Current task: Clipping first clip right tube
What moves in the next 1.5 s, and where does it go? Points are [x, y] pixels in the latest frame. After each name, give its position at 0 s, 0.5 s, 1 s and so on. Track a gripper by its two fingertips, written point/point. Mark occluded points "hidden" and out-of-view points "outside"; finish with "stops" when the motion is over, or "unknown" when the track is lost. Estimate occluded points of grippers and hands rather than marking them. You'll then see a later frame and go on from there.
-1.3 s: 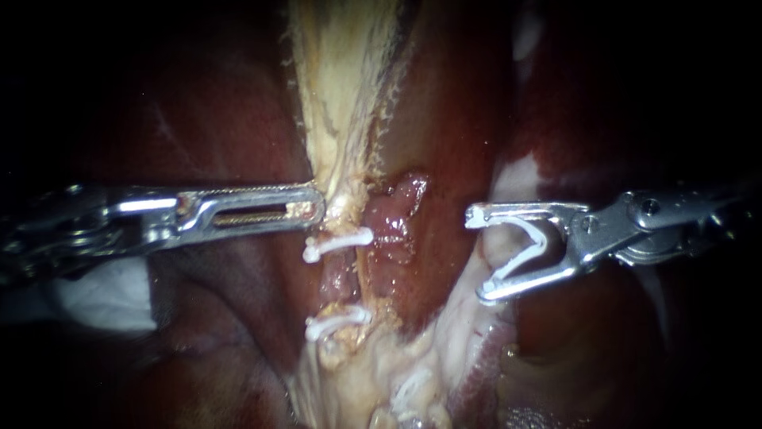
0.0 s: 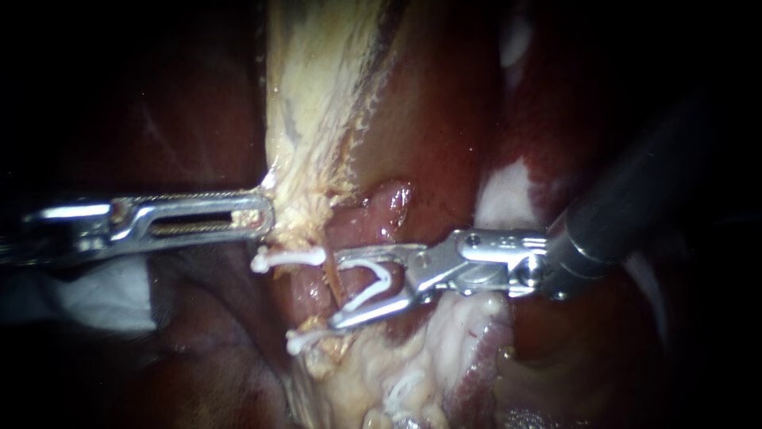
white surgical clip: [358, 288] [346, 317] [348, 334] [341, 325]
right gripper: [320, 262]/[332, 325] [308, 292]/[323, 356] [310, 313]/[325, 373] [302, 329]/[311, 342]

